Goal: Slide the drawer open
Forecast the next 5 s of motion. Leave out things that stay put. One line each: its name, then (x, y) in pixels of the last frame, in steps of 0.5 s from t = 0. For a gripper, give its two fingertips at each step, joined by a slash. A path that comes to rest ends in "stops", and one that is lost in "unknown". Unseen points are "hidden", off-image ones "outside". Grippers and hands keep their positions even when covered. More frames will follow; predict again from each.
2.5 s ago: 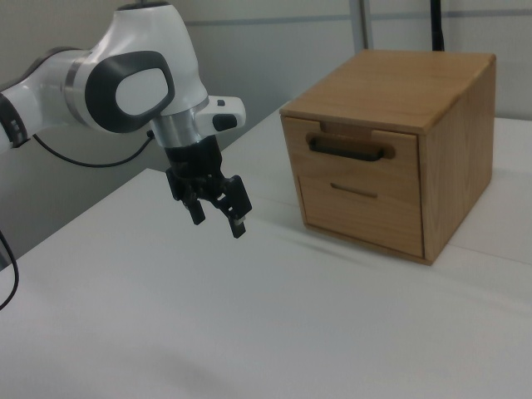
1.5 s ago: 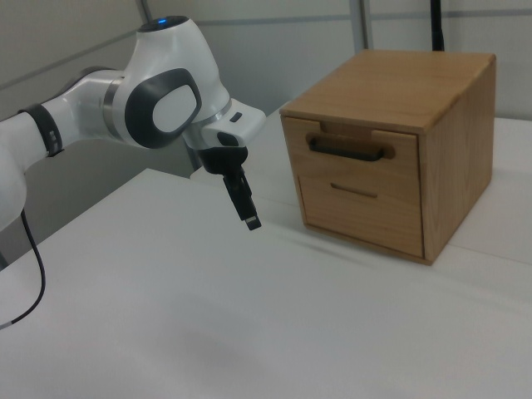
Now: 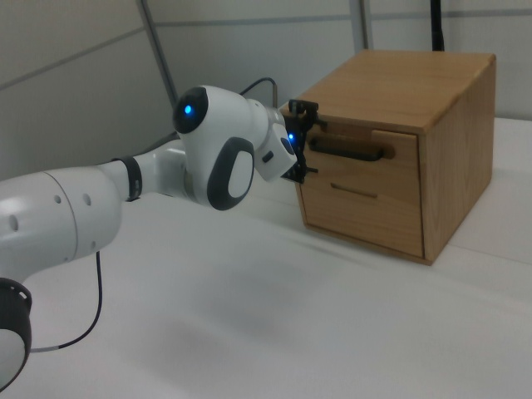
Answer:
wooden drawer with black handle: (377, 137) (377, 137) (377, 137) (377, 137) (377, 137) (374, 141) (370, 145) (365, 150) (359, 156) (352, 164) (343, 173)
gripper: (315, 170)/(324, 127) (332, 169)/(341, 126) (330, 173)/(338, 135) (338, 158)/(341, 141) (340, 157)/(341, 149) (338, 159)/(339, 151) (330, 166)/(331, 158) (321, 174)/(323, 167) (314, 181)/(317, 173) (306, 189)/(309, 181) (298, 208)/(302, 201)

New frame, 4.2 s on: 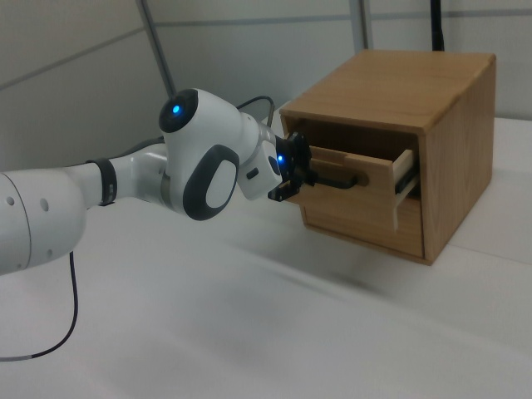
wooden drawer with black handle: (357, 159) (348, 168) (340, 177) (331, 186) (324, 193) (321, 196) stops
gripper: (311, 184)/(314, 176) (303, 196)/(306, 188) (292, 211)/(296, 204) (276, 221)/(281, 214) (269, 227)/(274, 220) (264, 228)/(268, 222) (252, 229)/(264, 216) (221, 249)/(235, 226) (217, 255)/(215, 230) (229, 251)/(208, 235) (233, 249)/(202, 238)

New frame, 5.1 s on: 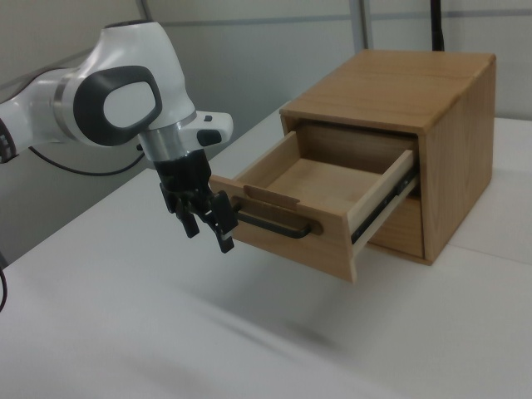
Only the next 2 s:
gripper: (229, 249)/(197, 236) (231, 249)/(198, 235) (232, 248)/(198, 234) (241, 250)/(207, 235) (241, 246)/(208, 232)

